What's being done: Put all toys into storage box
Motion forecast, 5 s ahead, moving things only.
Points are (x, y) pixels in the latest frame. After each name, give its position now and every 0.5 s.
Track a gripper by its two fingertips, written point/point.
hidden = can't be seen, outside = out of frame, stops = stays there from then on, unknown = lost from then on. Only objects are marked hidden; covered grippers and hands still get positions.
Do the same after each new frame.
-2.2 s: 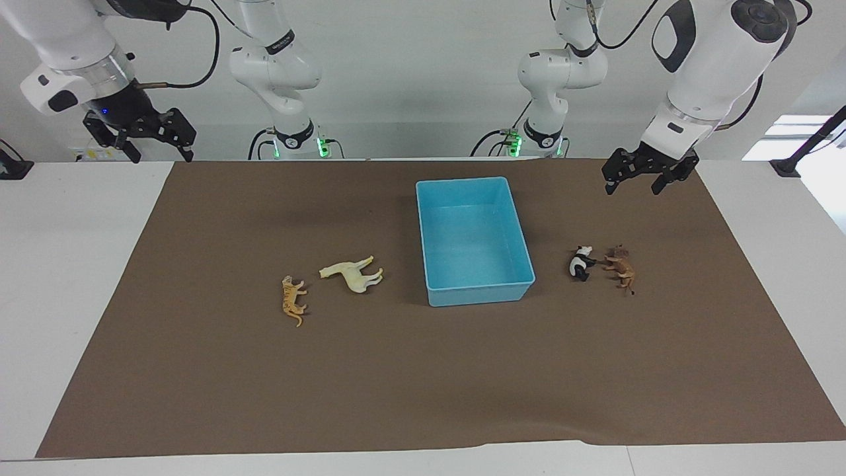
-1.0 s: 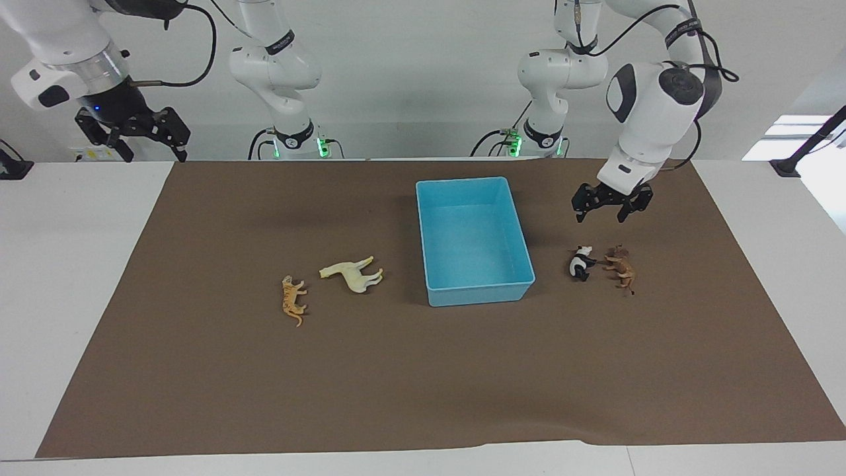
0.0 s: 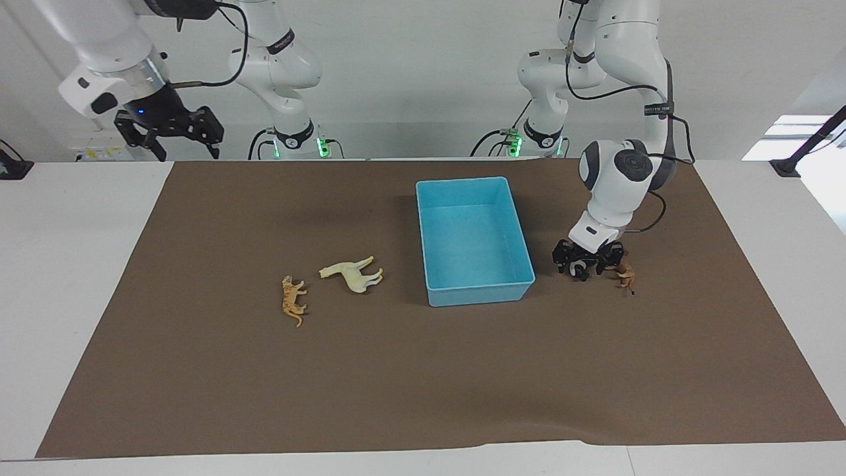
black and white toy panda: (580, 263) (580, 263) (561, 252) (522, 243) (480, 252) (480, 262) (465, 264) stops
cream toy horse: (353, 274) (353, 274) (353, 274) (353, 274) (353, 274) (353, 273) (353, 272) (412, 236) (474, 250) (489, 257) (489, 257)
brown toy lion: (620, 268) (620, 268) (620, 268) (620, 268) (620, 268) (621, 269) (623, 270) (624, 270) (629, 272) (602, 264) (519, 252)
robot's left gripper: (562, 272)/(597, 273) (564, 275)/(584, 276) (581, 270)/(590, 269) (504, 249)/(513, 246) (500, 253)/(525, 243) (609, 271)/(646, 267) (616, 277)/(650, 274) (604, 274)/(636, 270) (612, 276)/(634, 273) (594, 267)/(616, 262) (492, 250)/(514, 241)
robot's right gripper: (168, 158)/(217, 156) (255, 197)/(300, 193) (301, 263)/(341, 253) (331, 267)/(367, 254) (338, 275)/(371, 261) (341, 289)/(370, 276) (344, 281)/(359, 275) (401, 240)/(420, 238) (461, 252)/(478, 252) (421, 247)/(461, 251) (289, 268)/(335, 270)

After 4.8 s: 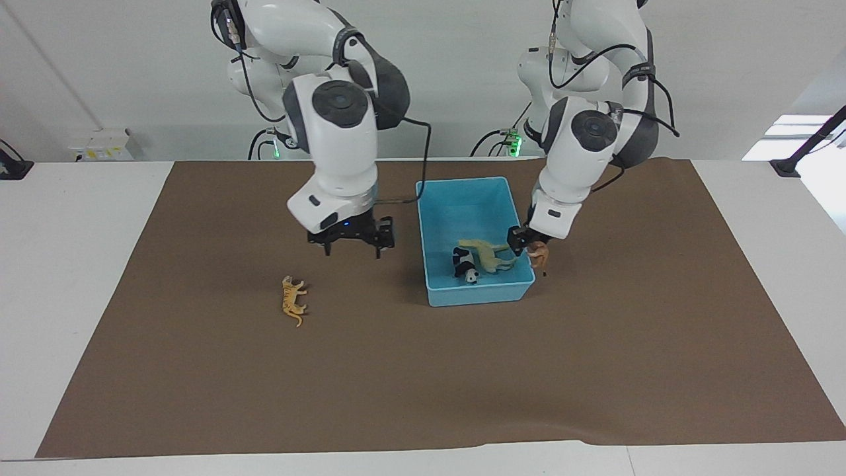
brown toy lion: (537, 251) (484, 253) (473, 250) stops
orange toy tiger: (293, 299) (293, 299) (293, 299) (293, 299) (291, 301) (294, 298) (399, 278) (483, 263) (496, 279) stops
robot's left gripper: (521, 255)/(543, 247) (477, 247)/(505, 235) (533, 207)/(568, 197) (590, 181)/(632, 179) (610, 191)/(653, 191) (609, 193)/(652, 193) (616, 194)/(659, 194) stops
robot's right gripper: (333, 252)/(378, 255) (260, 305)/(302, 306) (265, 303)/(303, 301) (266, 306)/(303, 305) (280, 311)/(298, 310) (284, 305)/(297, 304) (385, 280)/(400, 282) (480, 265)/(495, 267) (422, 267)/(462, 277) (235, 256)/(284, 264) (152, 189)/(200, 196)

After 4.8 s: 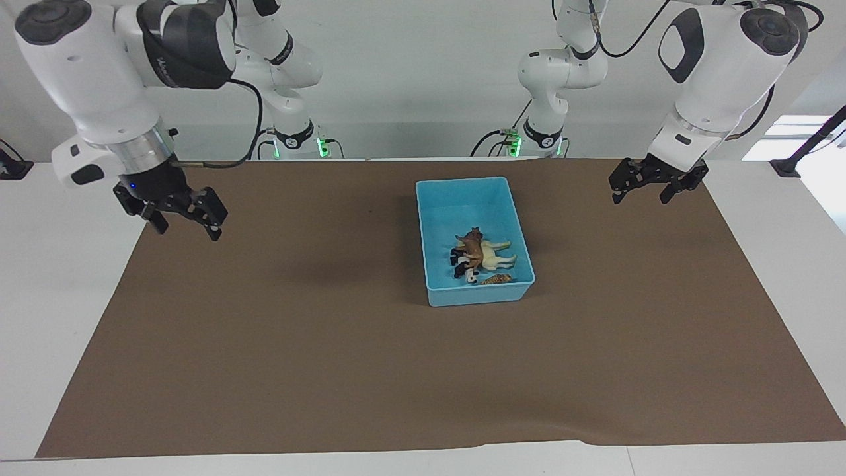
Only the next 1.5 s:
robot's right gripper: (164, 229)/(214, 236) (142, 176)/(188, 183) stops

